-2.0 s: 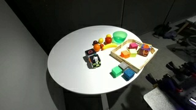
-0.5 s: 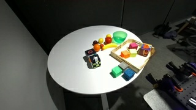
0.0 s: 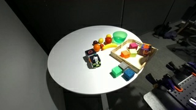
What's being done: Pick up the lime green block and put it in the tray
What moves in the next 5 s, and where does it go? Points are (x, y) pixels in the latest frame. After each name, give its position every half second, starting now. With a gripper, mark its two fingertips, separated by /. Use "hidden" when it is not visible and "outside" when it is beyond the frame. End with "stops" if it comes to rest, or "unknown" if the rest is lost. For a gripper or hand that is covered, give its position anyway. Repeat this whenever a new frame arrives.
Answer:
gripper: (192, 22)/(181, 27) (190, 22)/(180, 28) (190, 22)/(180, 28) (190, 22)/(180, 28) (187, 24)/(177, 29) (177, 27)/(169, 33) (166, 31)/(158, 36) (154, 34)/(146, 39) (145, 36)/(137, 42) (145, 36)/(137, 42) (144, 38)/(136, 44)

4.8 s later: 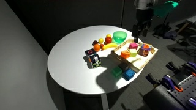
gripper: (145, 37)/(137, 42) (141, 42)/(134, 49) (135, 50)/(129, 58) (131, 57)/(124, 65) (127, 60)/(120, 68) (126, 63)/(119, 71) (123, 64)/(117, 72) (123, 65)/(117, 73) (124, 66)/(118, 74) (122, 67)/(116, 75) (121, 67)/(115, 75)

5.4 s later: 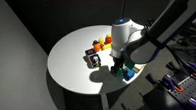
green block: (117, 71) (117, 71) (117, 71) (117, 71) (117, 71) (117, 71) (117, 71) (116, 71) (115, 69) (116, 66) (122, 62)
gripper: (122, 67)/(115, 75) (122, 68)/(115, 76) (121, 67)/(115, 75) (121, 67)/(115, 75) (121, 68)/(115, 76) (121, 68)/(115, 76) (120, 69)/(114, 77) (118, 72)/(114, 77) (117, 69)/(113, 74) (119, 65)/(115, 69) (125, 61)/(121, 65)

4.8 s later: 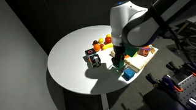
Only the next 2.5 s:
green block: (119, 63) (127, 60) (134, 58) (135, 57) (129, 58) (129, 59)
gripper: (122, 62)/(118, 67) (131, 59)/(126, 64) (138, 58)/(133, 61) (141, 55)/(135, 59) (142, 53)/(133, 58) (143, 53)/(134, 59)

